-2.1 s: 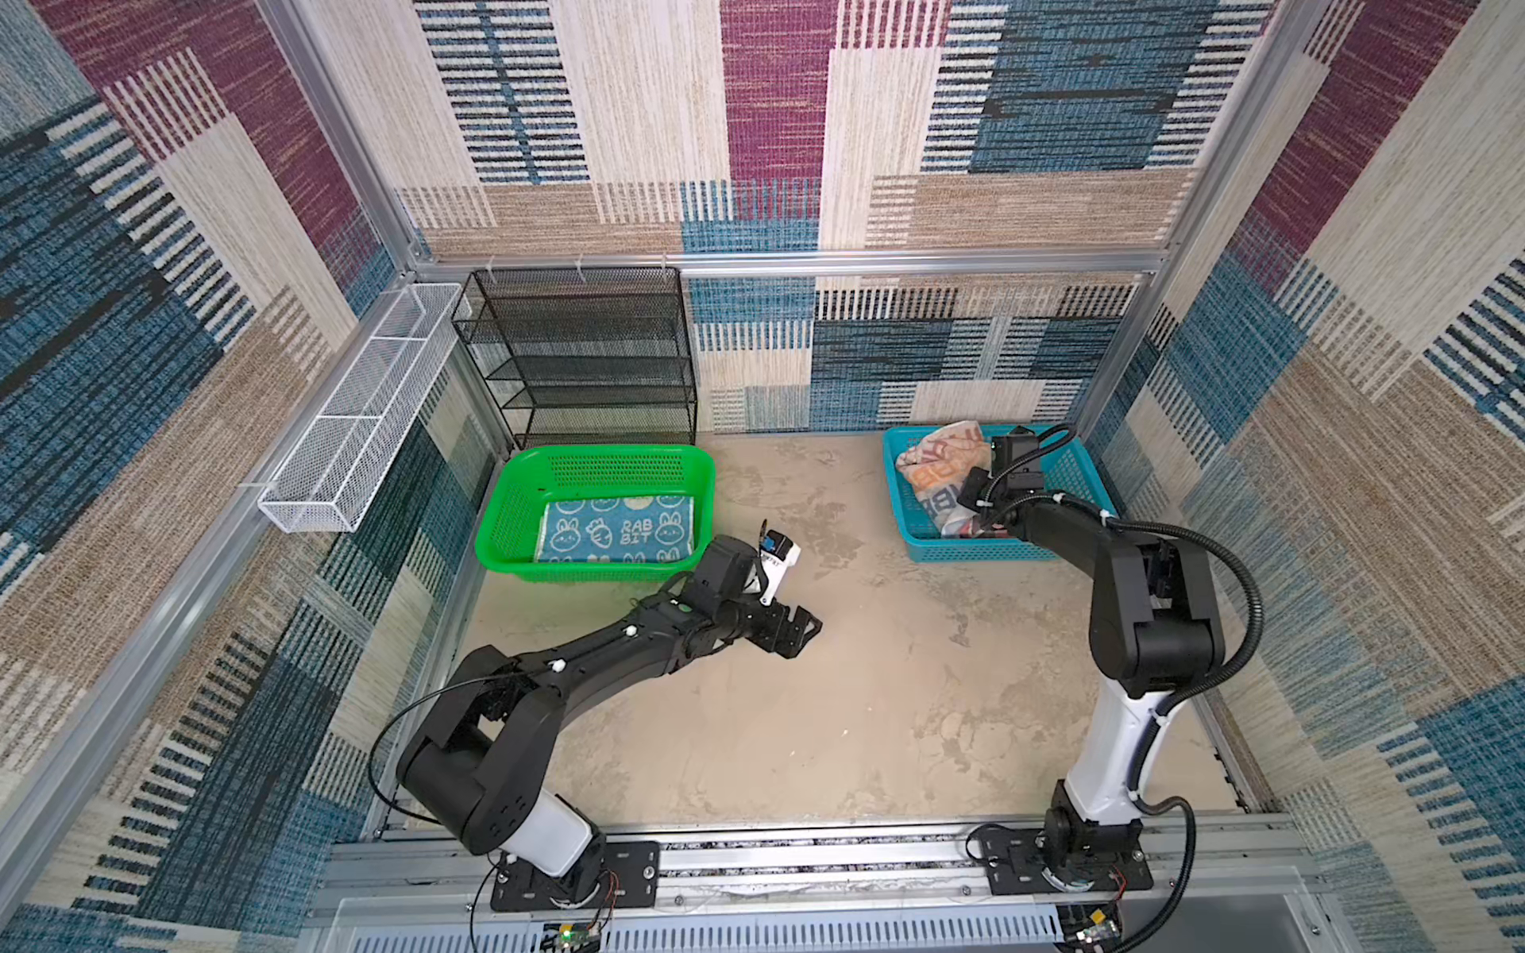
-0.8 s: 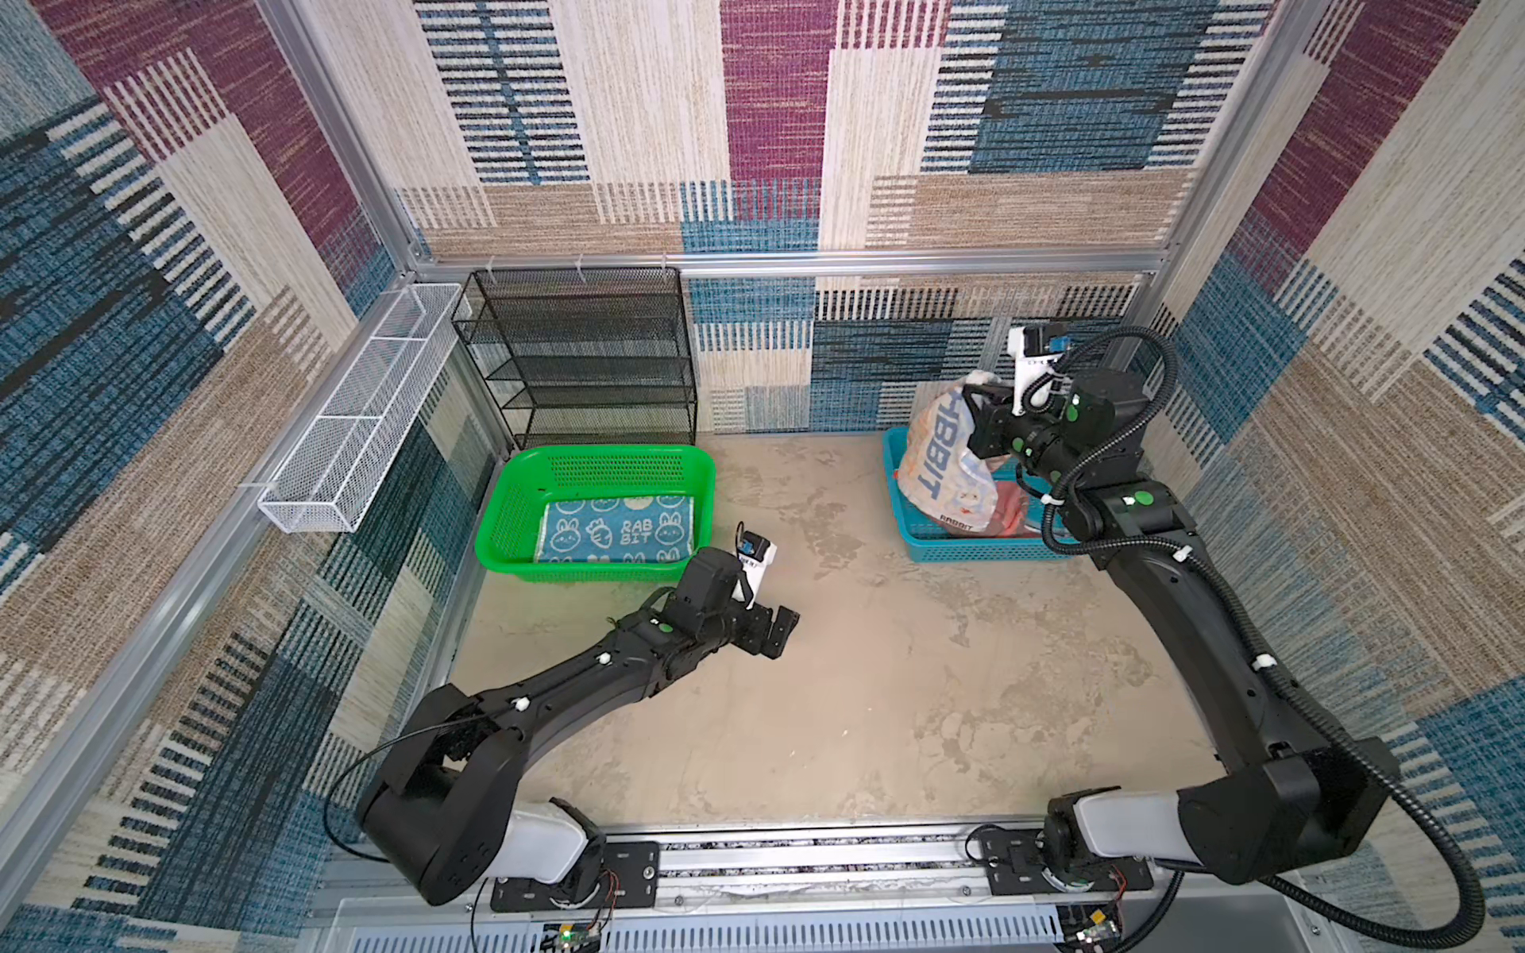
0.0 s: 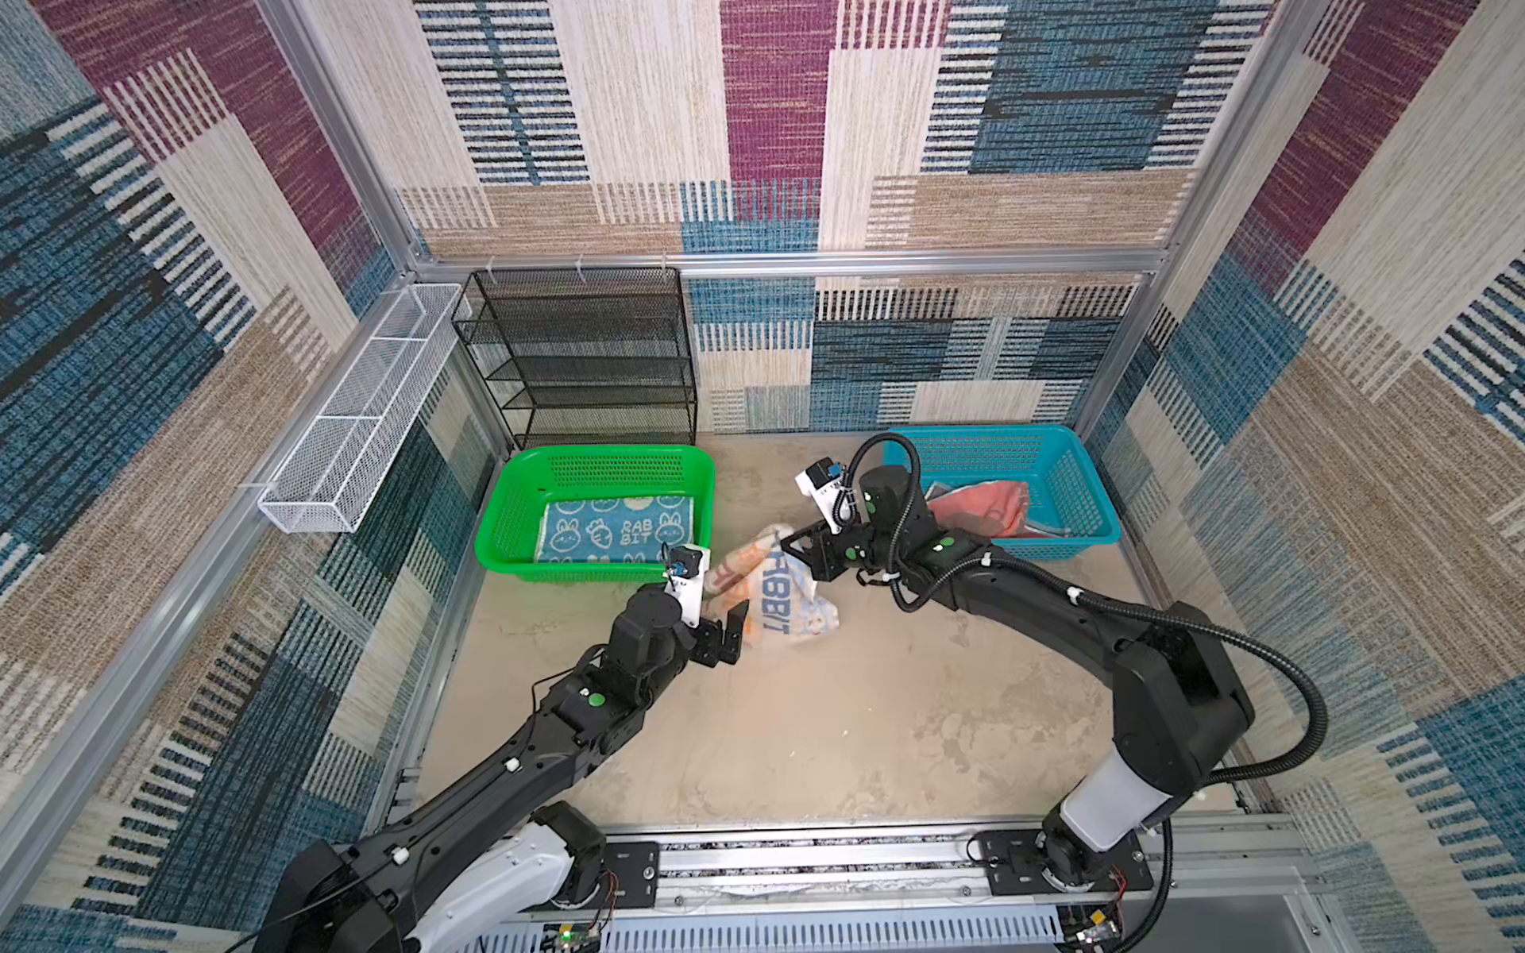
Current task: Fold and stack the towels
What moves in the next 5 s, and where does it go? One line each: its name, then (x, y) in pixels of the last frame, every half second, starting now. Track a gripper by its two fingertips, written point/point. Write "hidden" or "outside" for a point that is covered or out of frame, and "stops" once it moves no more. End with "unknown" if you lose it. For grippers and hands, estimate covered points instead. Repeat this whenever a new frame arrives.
striped RABBIT towel: (777, 586) (804, 596) (812, 598) (817, 594) (817, 593) (817, 580) (822, 579) (823, 584) stops
robot's left gripper: (685, 584)/(746, 603) (696, 592)/(754, 614) (703, 592)/(761, 614) (701, 593)/(758, 616) (698, 592)/(757, 615) (712, 579)/(763, 615) (744, 570)/(787, 613) (740, 567)/(768, 590) (756, 563)/(758, 566) (776, 570)/(779, 572) (769, 582)/(772, 584)
robot's right gripper: (782, 544)/(784, 543) (844, 554)/(863, 553) (835, 584)/(864, 571) (801, 656)/(817, 641) (795, 646)/(796, 645) (824, 583)/(824, 582) (825, 577)/(826, 577) (830, 563)/(830, 563) (834, 590)/(836, 589) (837, 609)/(859, 600) (854, 615)/(880, 605)

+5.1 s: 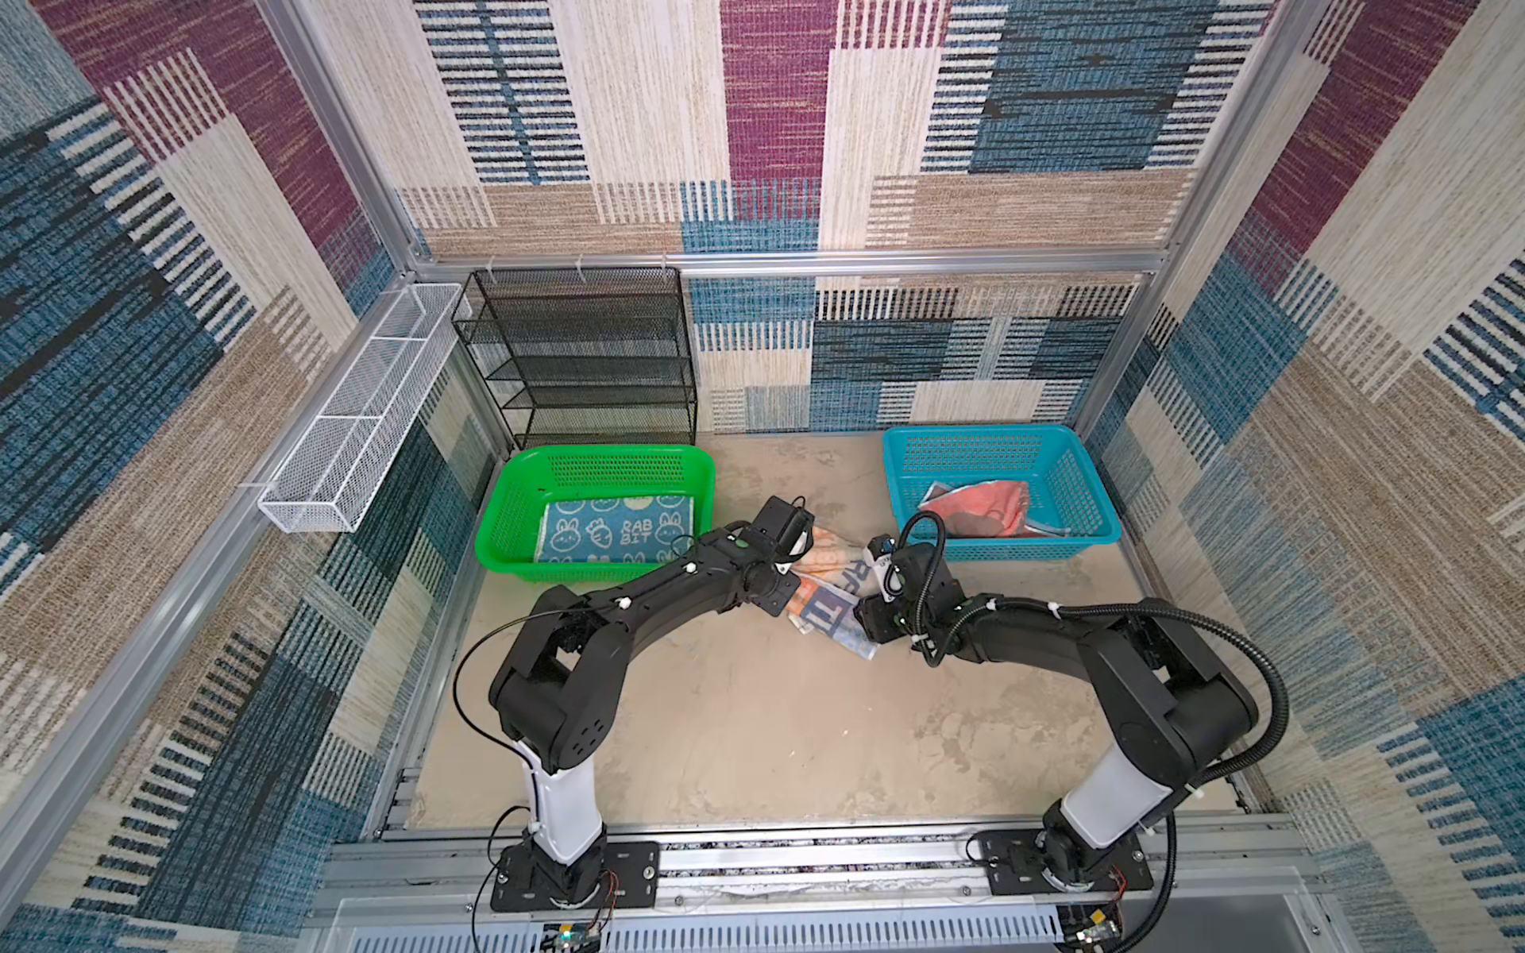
striped RABBIT towel: (832, 591) (829, 592) (827, 593) (827, 591) (842, 549) (841, 553) (831, 589) (836, 601) stops
robot's left gripper: (768, 583)/(770, 585) (763, 583)/(766, 585) (759, 581)/(761, 583) (753, 586)/(756, 587) (759, 520)/(762, 521) (750, 478)/(753, 480) (751, 578)/(754, 579) stops
robot's right gripper: (855, 612)/(882, 603) (858, 615)/(868, 611) (854, 615)/(865, 611) (860, 619)/(862, 618) (882, 504)/(884, 504) (900, 483)/(902, 482) (877, 596)/(878, 595) (863, 606)/(873, 604) (855, 601)/(870, 596) (864, 617)/(878, 613) (863, 627)/(874, 623)

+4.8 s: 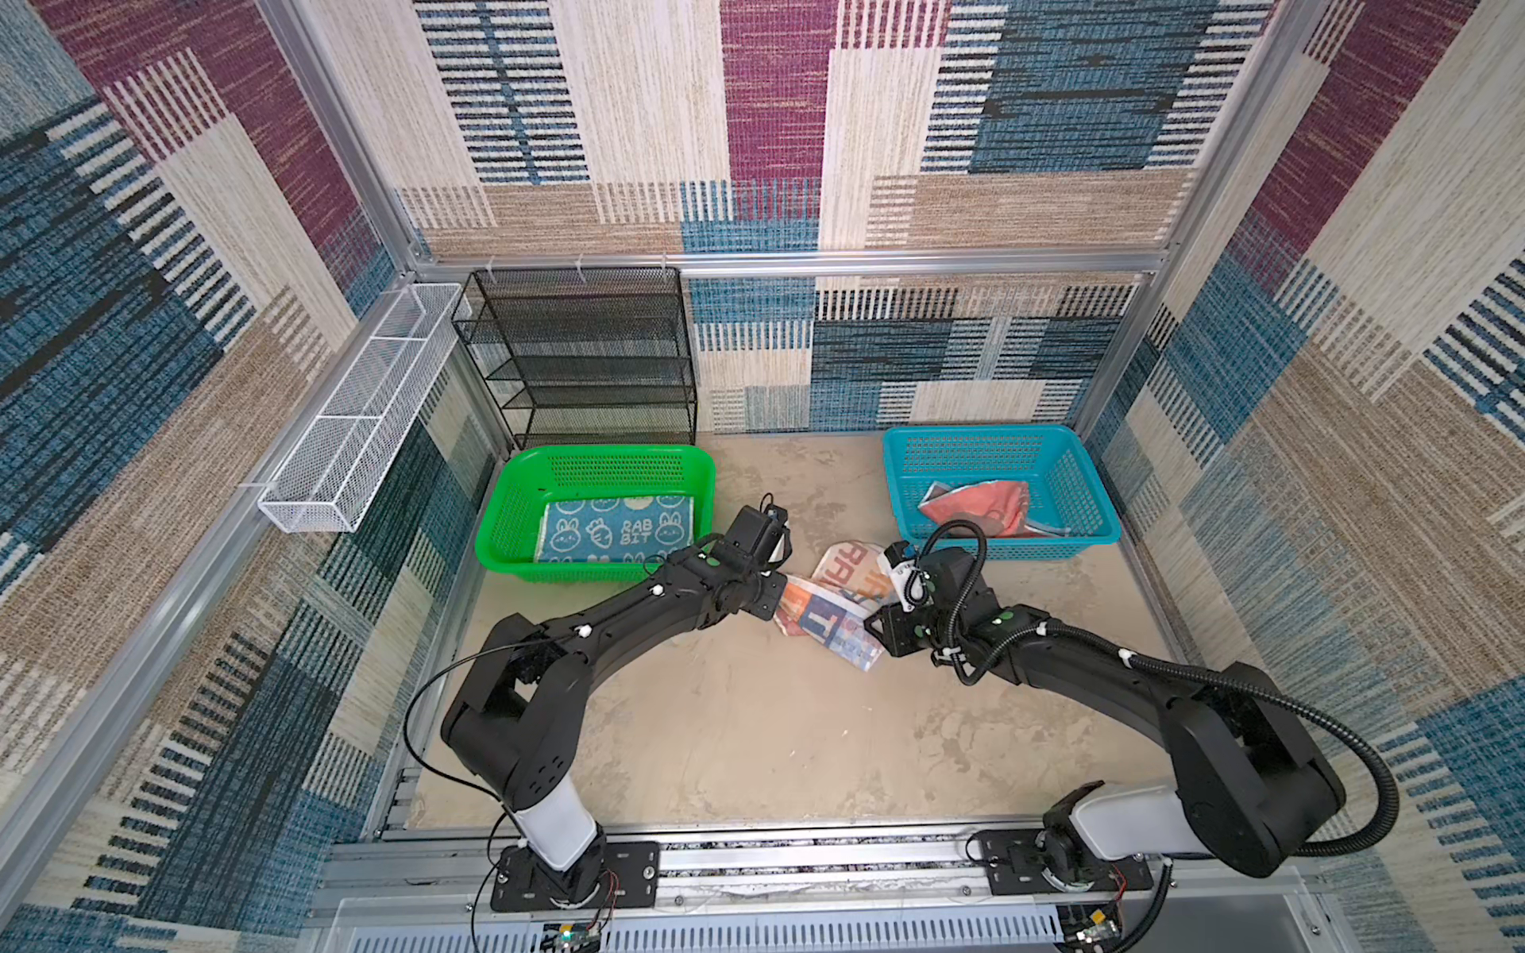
striped RABBIT towel: (836, 605) (836, 607) (843, 565) (833, 542) (817, 574) (817, 596) (822, 576) (820, 596) (817, 616) stops
robot's left gripper: (759, 585)/(762, 586) (758, 588)/(761, 589) (757, 523)/(760, 524) (742, 449)/(746, 451) (723, 482)/(726, 485) (740, 456)/(743, 457) (764, 476)/(767, 477) (756, 514)/(759, 515) (753, 571)/(756, 572) (757, 627)/(759, 628) (752, 662)/(762, 666)
robot's right gripper: (864, 625)/(876, 622) (868, 634)/(871, 633) (884, 533)/(885, 532) (932, 439)/(933, 439) (968, 481)/(968, 480) (918, 439)/(919, 439) (896, 466)/(897, 465) (895, 521)/(896, 521) (896, 580)/(897, 580) (899, 636)/(900, 636) (894, 666)/(898, 666)

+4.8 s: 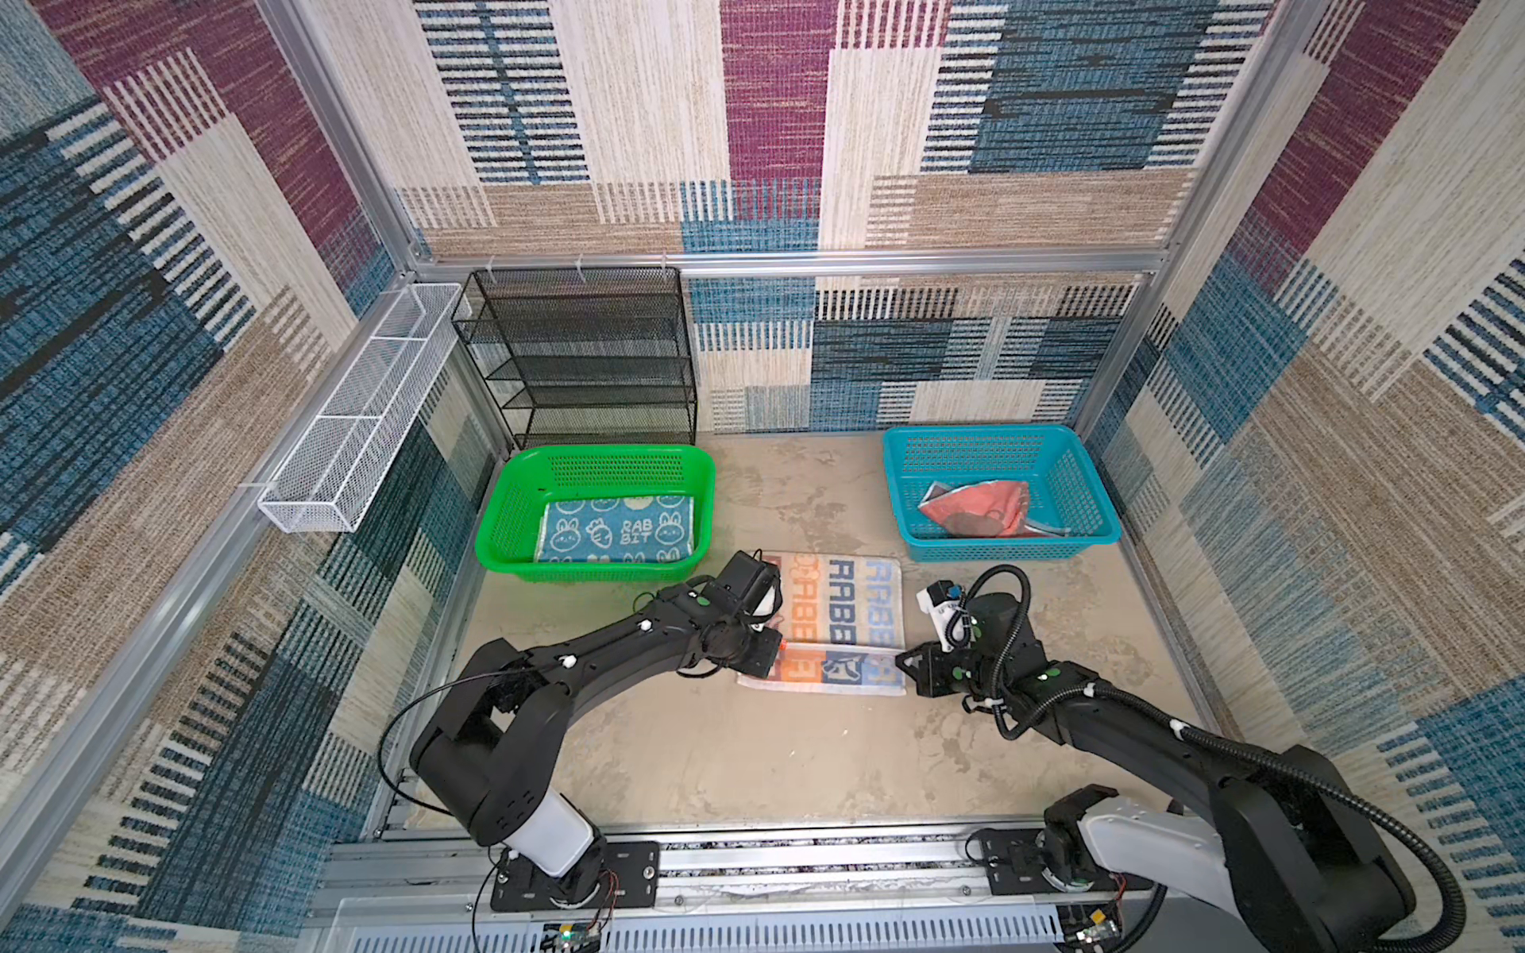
striped RABBIT towel: (824, 624) (824, 624) (822, 629) (822, 629) (822, 629) (823, 630) (824, 631) (834, 655) (829, 665) stops
robot's left gripper: (759, 655)/(762, 656) (743, 658)/(759, 665) (740, 606)/(773, 619) (751, 553)/(782, 561) (746, 554)/(771, 562) (743, 551)/(766, 556) (759, 562)/(762, 563) (747, 598)/(750, 598) (733, 619)/(736, 619) (718, 629)/(721, 630) (717, 632)/(720, 633)
robot's right gripper: (898, 661)/(899, 661) (881, 664)/(897, 662) (866, 631)/(885, 629) (846, 649)/(867, 645) (847, 649)/(868, 646) (849, 652)/(870, 649) (856, 647)/(880, 644) (851, 580)/(878, 576) (833, 555)/(859, 551) (832, 563)/(857, 558) (831, 559)/(846, 556)

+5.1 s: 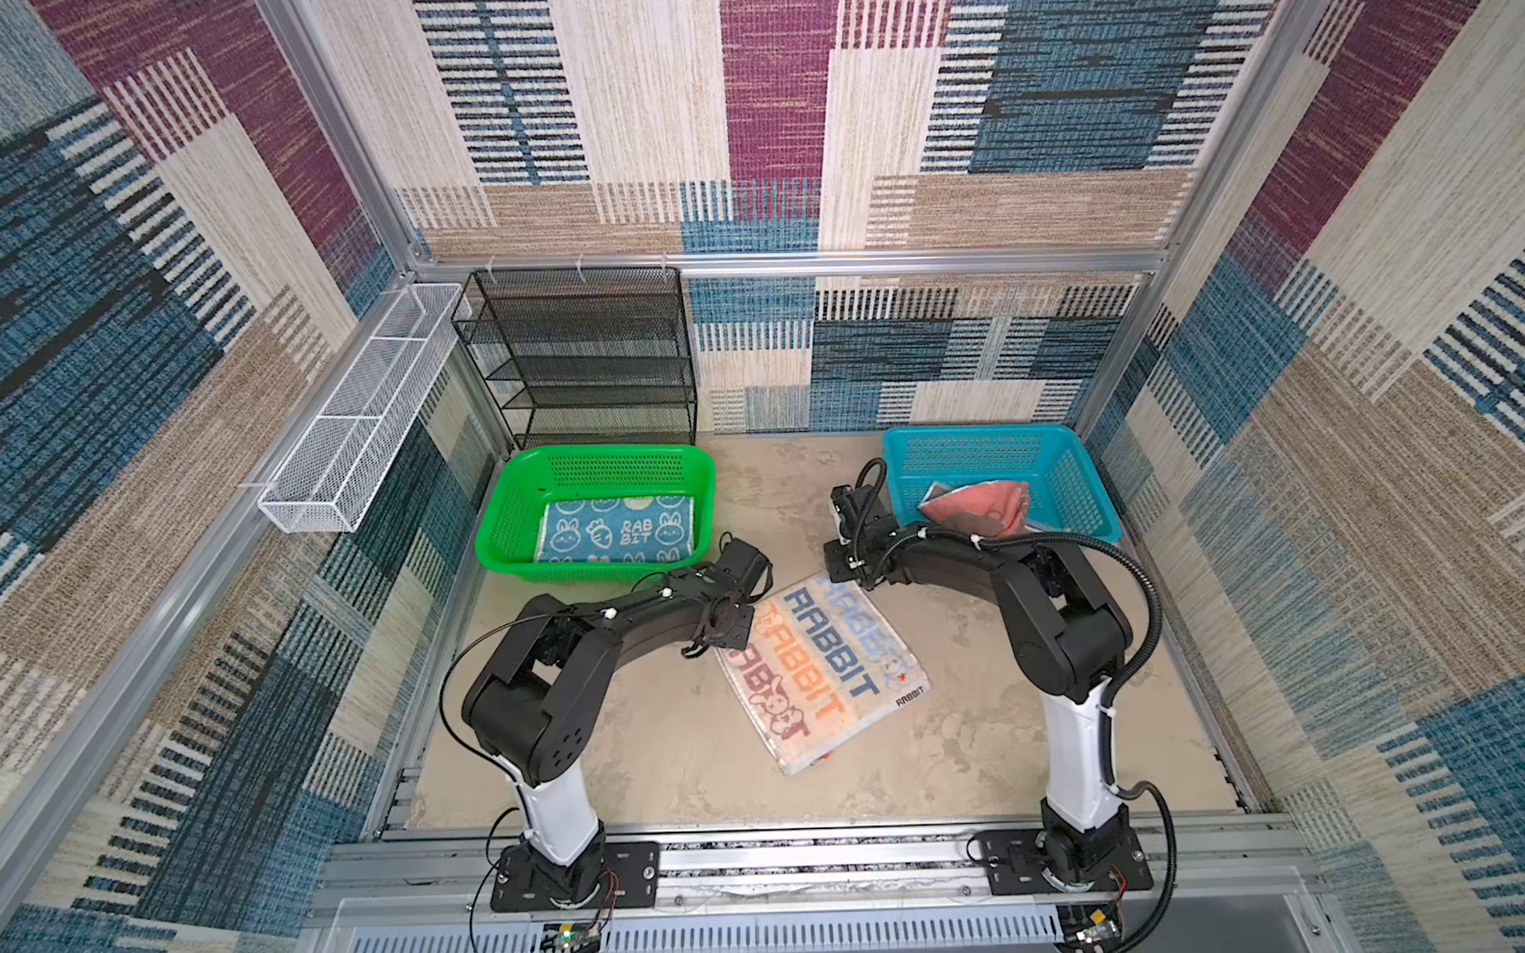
striped RABBIT towel: (820, 667) (820, 667) (818, 648) (816, 630) (817, 619) (830, 624) (833, 622) (828, 624) (818, 629) (813, 636) (815, 619)
robot's left gripper: (717, 632)/(719, 633) (717, 633)/(720, 633) (735, 622)/(738, 623) (736, 569)/(739, 570) (751, 621)/(753, 622) (786, 671)/(789, 674) (770, 682)/(796, 702) (739, 682)/(794, 696) (759, 678)/(805, 675) (771, 668)/(791, 665) (770, 632)/(774, 631)
robot's right gripper: (831, 561)/(845, 558) (835, 564)/(837, 563) (845, 529)/(846, 529) (841, 497)/(842, 497) (865, 536)/(866, 536) (874, 557)/(876, 557) (875, 556)/(894, 552) (847, 575)/(864, 570) (836, 626)/(852, 621) (830, 635)/(841, 634) (837, 605)/(858, 602)

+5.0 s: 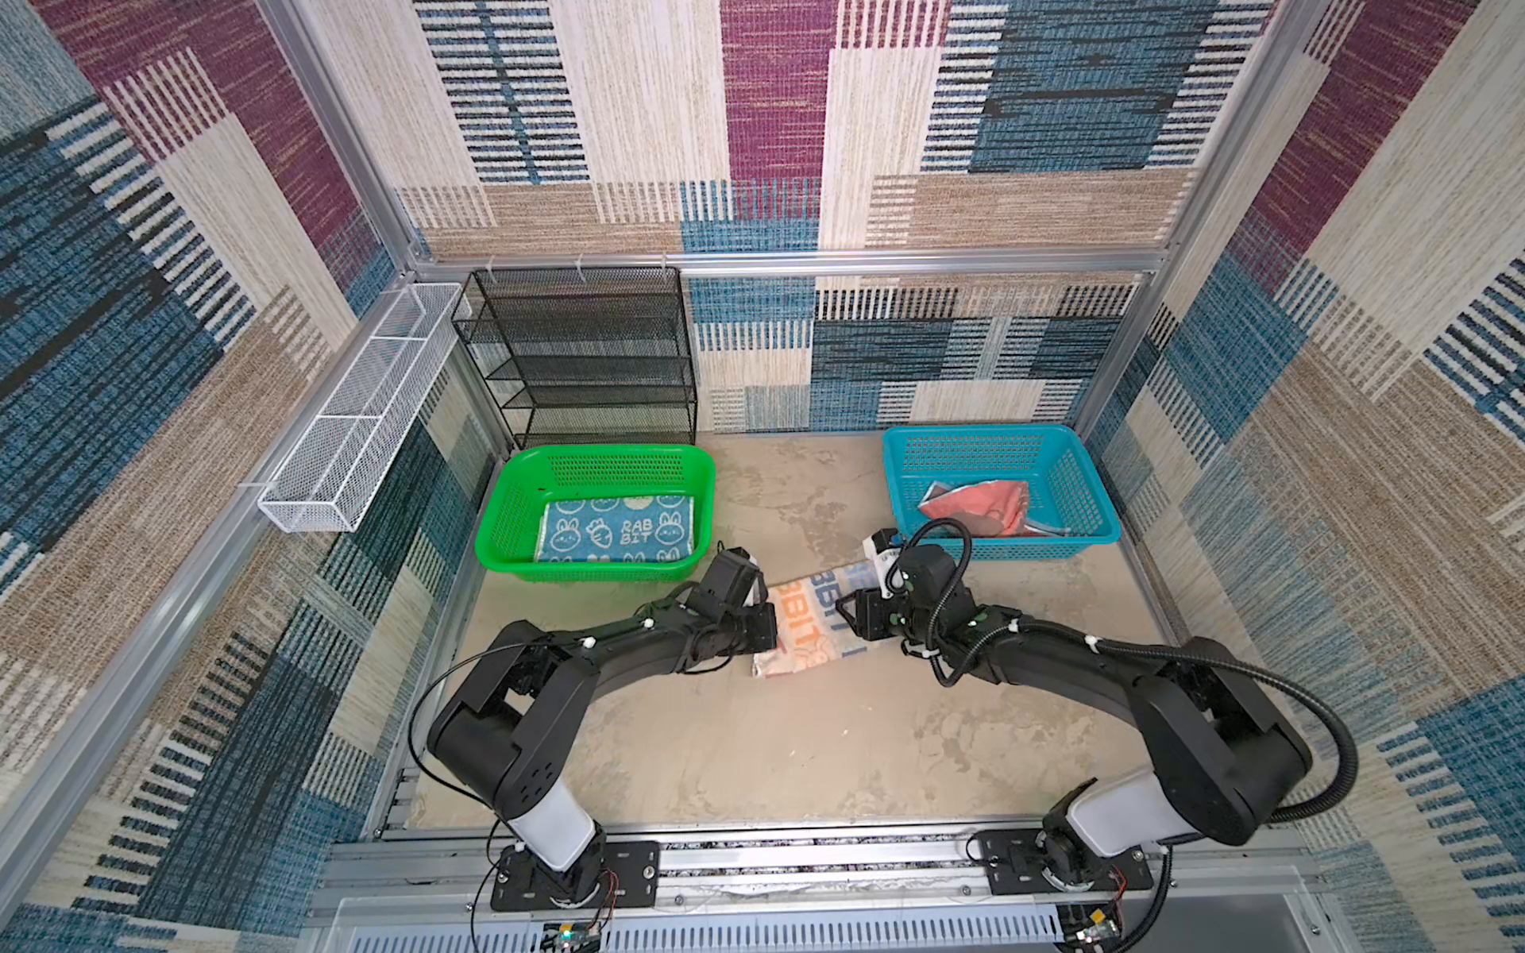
striped RABBIT towel: (815, 619) (774, 562) (694, 517) (631, 520) (614, 526) stops
robot's left gripper: (770, 632)/(774, 631) (733, 550)/(737, 550) (645, 488)/(649, 489) (576, 501)/(580, 503) (547, 495)/(584, 507) (570, 515)/(612, 521) (694, 563)/(735, 572) (767, 582)/(808, 598) (803, 613)/(844, 637) (782, 600)/(825, 625) (775, 599)/(819, 623)
robot's right gripper: (837, 605)/(858, 602) (870, 591)/(897, 587) (870, 605)/(895, 602) (870, 614)/(895, 610) (868, 610)/(893, 606) (865, 607)/(891, 603) (849, 575)/(879, 570) (870, 503)/(921, 500) (961, 479)/(1017, 495) (974, 492)/(1023, 514) (974, 505)/(1009, 521)

